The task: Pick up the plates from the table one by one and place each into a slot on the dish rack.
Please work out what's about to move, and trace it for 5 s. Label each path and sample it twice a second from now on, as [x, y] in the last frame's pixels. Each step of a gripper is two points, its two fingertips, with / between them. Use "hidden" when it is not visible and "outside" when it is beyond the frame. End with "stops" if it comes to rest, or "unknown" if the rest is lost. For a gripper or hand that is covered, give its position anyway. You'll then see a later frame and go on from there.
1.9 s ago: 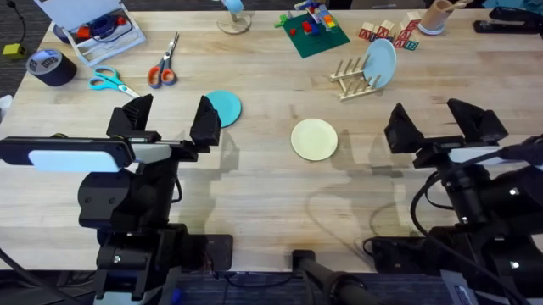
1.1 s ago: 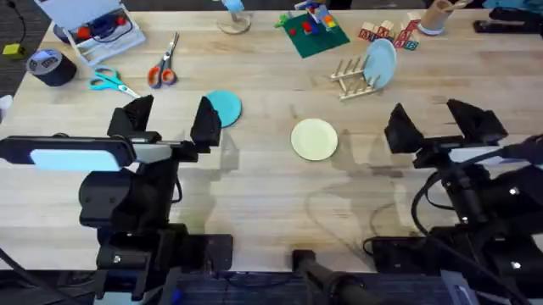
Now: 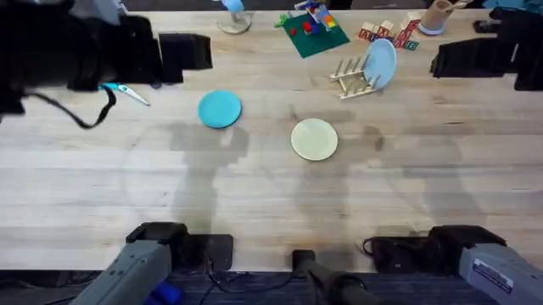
robot's left gripper: [140, 53]/[196, 52] [168, 57]/[217, 55] [201, 61]/[246, 60] [244, 83]/[291, 81] [280, 101]/[320, 101] [305, 100]/[305, 100] [310, 101]/[310, 101] [314, 105]/[314, 105] [314, 107]/[314, 107] [312, 112]/[312, 112] [309, 120]/[309, 120]

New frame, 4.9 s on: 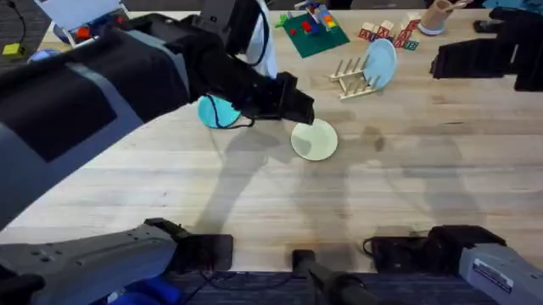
robot's left gripper: [309, 118]/[309, 118] [305, 128]/[305, 128] [300, 137]/[300, 137] [300, 145]/[300, 145] stops
robot's right gripper: [439, 68]/[498, 69] [439, 68]/[498, 69] [439, 68]/[498, 69] [439, 68]/[498, 69] [439, 68]/[498, 68] [412, 82]/[459, 87] [383, 99]/[421, 108] [358, 112]/[386, 128] [347, 119]/[372, 135] [323, 119]/[347, 132] [318, 124]/[334, 132]

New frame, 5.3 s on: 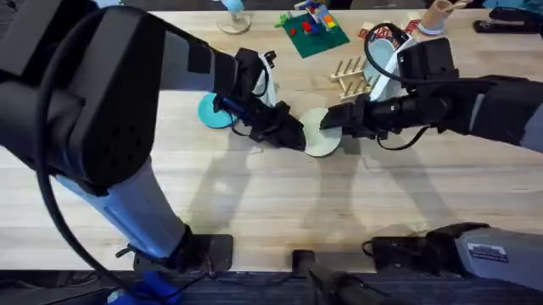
cream plate: [320, 132] [319, 132] [318, 132] [317, 123] [318, 111] [330, 85] [356, 54] [391, 37] [402, 44] [386, 45] [361, 47]
robot's left gripper: [302, 146]/[302, 146] [301, 146]/[301, 146] [295, 145]/[295, 145] [284, 104]/[284, 104] [228, 61]/[253, 63] [213, 63]/[260, 67] stops
robot's right gripper: [324, 127]/[330, 130] [326, 129]/[326, 129] [326, 129]/[326, 129] [325, 128]/[325, 128] [326, 105]/[326, 105] [339, 82]/[339, 82] [365, 53]/[365, 53] [412, 33]/[413, 33] [417, 38]/[417, 38] [387, 36]/[387, 36] [367, 40]/[367, 40]

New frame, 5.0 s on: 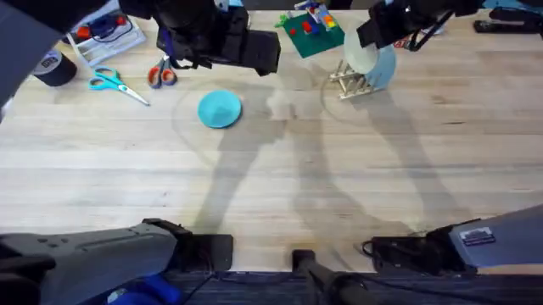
cream plate: [361, 47] [359, 56] [353, 69] stops
robot's left gripper: [213, 62]/[260, 67] [213, 63]/[260, 67] [213, 62]/[260, 67] [213, 63]/[260, 67] [213, 63]/[260, 67] [213, 63]/[260, 67] [213, 63]/[260, 67] [213, 63]/[260, 67] [211, 66]/[259, 71] [163, 56]/[213, 55] [115, 50]/[160, 42]
robot's right gripper: [367, 40]/[367, 40] [364, 50]/[364, 50] [357, 61]/[357, 61] [352, 66]/[360, 63] [345, 68]/[365, 60] [351, 38]/[377, 27] outside outside outside stops

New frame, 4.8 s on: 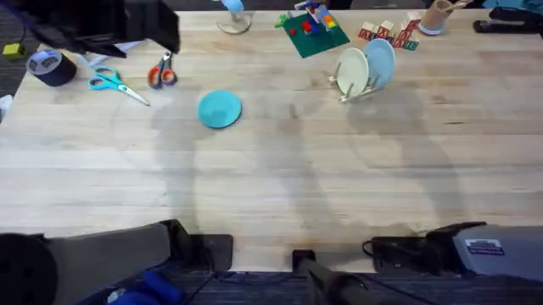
robot's left gripper: [125, 50]/[172, 44] [135, 44]/[150, 41] [145, 39]/[146, 39] [181, 41]/[181, 41] [173, 55]/[173, 55] [181, 62]/[181, 62] [184, 69]/[184, 69] [186, 73]/[186, 73] [194, 87]/[194, 87] [197, 94]/[197, 94] [199, 98]/[199, 98]

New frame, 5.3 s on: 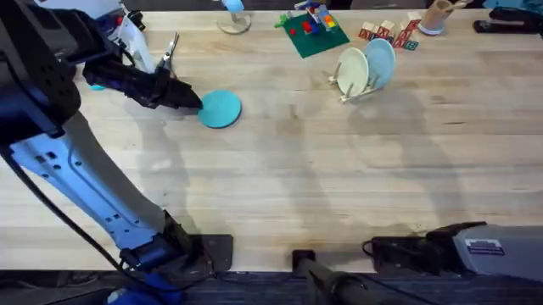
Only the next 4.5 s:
robot's right gripper: outside outside outside [346, 17]/[389, 26] [265, 15]/[310, 28] [220, 77]/[262, 88] [222, 103]/[259, 115] [207, 91]/[240, 104] [205, 90]/[238, 105] [205, 94]/[232, 105]

